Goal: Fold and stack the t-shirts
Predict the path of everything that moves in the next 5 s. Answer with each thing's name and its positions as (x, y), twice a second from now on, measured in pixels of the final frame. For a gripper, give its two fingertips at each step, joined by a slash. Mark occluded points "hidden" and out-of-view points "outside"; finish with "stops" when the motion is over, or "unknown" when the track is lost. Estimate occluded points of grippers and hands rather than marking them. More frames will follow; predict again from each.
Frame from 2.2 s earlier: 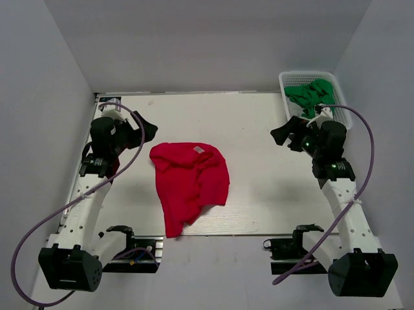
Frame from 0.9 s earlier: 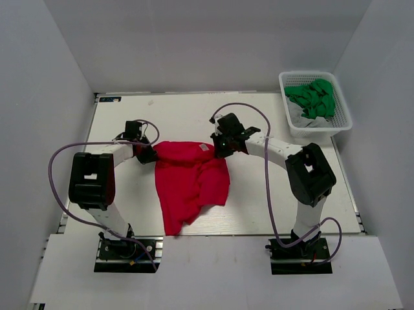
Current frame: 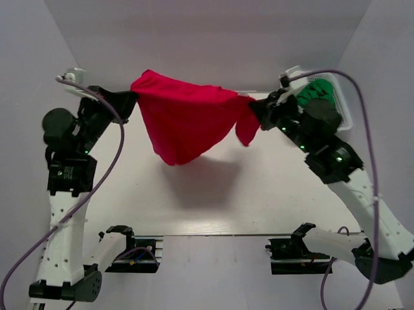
red t-shirt: (191, 116) (209, 137) (218, 162) (218, 165) (218, 163) (215, 163) (205, 163) (203, 164) (204, 157) (206, 148) (207, 145)
robot's left gripper: (138, 90)/(138, 90) (109, 94)/(109, 94) (159, 87)/(159, 87) (156, 118)/(171, 109) (189, 127)/(203, 121) (184, 152)/(199, 145) (178, 176)/(194, 169) (161, 167)/(179, 160) (164, 170)/(182, 164) (173, 156)/(190, 150) (179, 154)/(197, 148)
robot's right gripper: (251, 101)/(251, 101) (281, 98)/(281, 98) (240, 103)/(240, 103) (233, 120)/(252, 115) (241, 181)/(259, 181) (239, 177)/(258, 179) (229, 130)/(247, 132) (236, 158)/(254, 157) (237, 166)/(255, 168) (241, 151)/(258, 151) (240, 166)/(256, 165)

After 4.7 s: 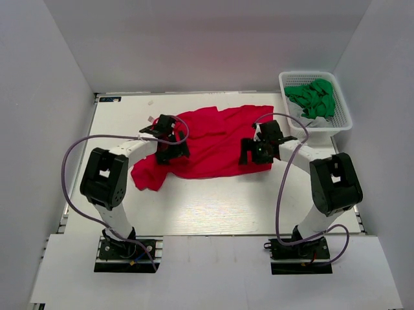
red t-shirt: (207, 145) (207, 145) (207, 145) (207, 147) (208, 149) (208, 149) (208, 149) (209, 150) stops
robot's left gripper: (170, 163)/(188, 157) (197, 144)/(215, 141) (222, 137)/(238, 136) (219, 137)/(235, 135) (219, 137)/(235, 135) (219, 137)/(235, 135) (219, 137)/(235, 135) (219, 137)/(235, 135) (219, 138)/(235, 135) (213, 144)/(230, 142) (153, 162)/(173, 154)
robot's right gripper: (240, 163)/(256, 162) (240, 161)/(257, 160) (238, 160)/(254, 159) (246, 178)/(263, 180) (254, 195)/(272, 200) (243, 167)/(260, 170) (229, 162)/(245, 163) (233, 178)/(250, 179) (242, 201)/(259, 203) (245, 183)/(264, 185) (234, 177)/(252, 180)

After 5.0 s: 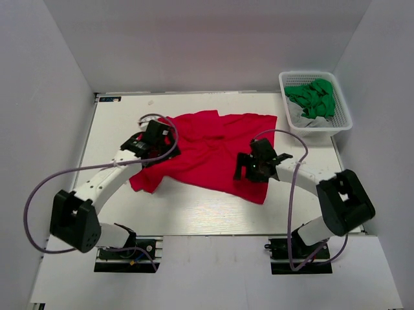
red t-shirt: (208, 153) (213, 150) (214, 150) (213, 150) (213, 150) (213, 150) (213, 150) (209, 153) (208, 154) (208, 144) (206, 138)
robot's left gripper: (157, 161)/(176, 153) (138, 176)/(156, 164) (137, 196)/(154, 183) (146, 208)/(156, 198) (155, 194)/(155, 194) (152, 182)/(152, 182) (141, 180)/(141, 180) (129, 204)/(146, 187) (153, 175)/(170, 164) (157, 154)/(173, 144) (145, 158)/(161, 146)
robot's right gripper: (234, 179)/(252, 181) (251, 162)/(268, 168) (219, 172)/(236, 169) (178, 195)/(192, 188) (190, 187)/(207, 181) (213, 173)/(231, 171) (220, 173)/(239, 172) (224, 174)/(242, 173) (240, 165)/(259, 166) (243, 150)/(261, 152) (238, 144)/(256, 146)

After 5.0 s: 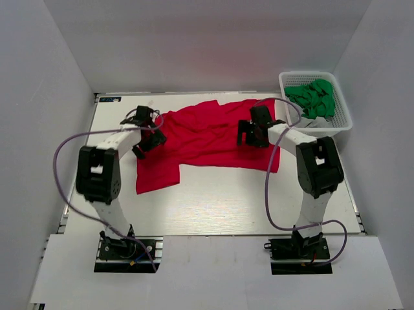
red t-shirt: (206, 138) (206, 138) (206, 138) (207, 138) (207, 138) (207, 138) (208, 134) (209, 133) (188, 147) (183, 159) (194, 161)
robot's left gripper: (146, 156)/(162, 145) (132, 203)/(147, 187) (130, 199)/(142, 186) (144, 178)/(144, 178) (148, 175)/(148, 175) (150, 176)/(150, 176) (142, 137)/(142, 137) (102, 85)/(102, 85) (31, 72)/(31, 72) (7, 74)/(7, 74) (113, 46)/(113, 46)
robot's right gripper: (238, 144)/(256, 146) (249, 162)/(267, 165) (258, 165)/(278, 169) (269, 168)/(288, 174) (267, 163)/(283, 170) (268, 167)/(268, 167) (273, 133)/(273, 133) (304, 95)/(304, 95) (349, 91)/(349, 91) (353, 95)/(353, 95) (291, 94)/(291, 94)

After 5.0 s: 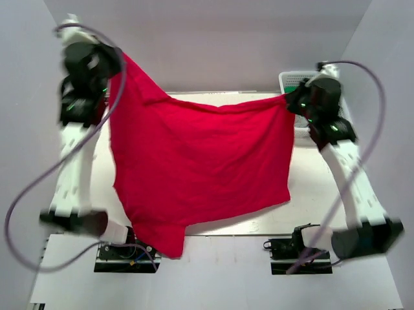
red t-shirt: (194, 161) (200, 147) (202, 142) (204, 144) (205, 149) (206, 151) (206, 151) (206, 151) (205, 150) (201, 147) (196, 144)
robot's left gripper: (118, 49)/(118, 49) (147, 93)/(147, 93) (148, 100)/(148, 100) (140, 117)/(140, 117) (142, 145)/(142, 145) (146, 174)/(159, 161) (141, 147)/(155, 133) (149, 134)/(162, 122) (147, 130)/(159, 118) (139, 121)/(153, 110) (136, 115)/(151, 106)
robot's right gripper: (287, 96)/(287, 96) (258, 106)/(258, 106) (258, 94)/(258, 94) (264, 95)/(264, 95) (264, 101)/(264, 101) (261, 106)/(267, 107) (263, 102)/(273, 104) (251, 95)/(261, 96) (244, 110)/(259, 113) (247, 108)/(261, 112) (241, 108)/(257, 110)

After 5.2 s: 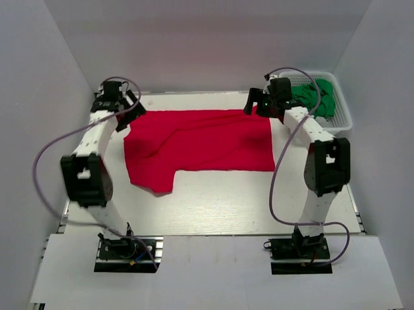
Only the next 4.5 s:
robot's left gripper: (127, 126)/(143, 114) (136, 198)/(151, 183) (146, 191)/(150, 186) (150, 187)/(150, 187) (150, 177)/(150, 177) (151, 171)/(151, 171) (150, 167)/(150, 167) (150, 168)/(150, 168) (150, 158)/(150, 158) (148, 140)/(148, 140)
robot's right gripper: (245, 112)/(262, 114) (257, 155)/(274, 162) (262, 168)/(279, 176) (261, 171)/(277, 180) (264, 168)/(267, 170) (266, 165)/(266, 165) (261, 162)/(273, 167) (267, 167)/(267, 167) (266, 156)/(266, 156) (264, 139)/(264, 139)

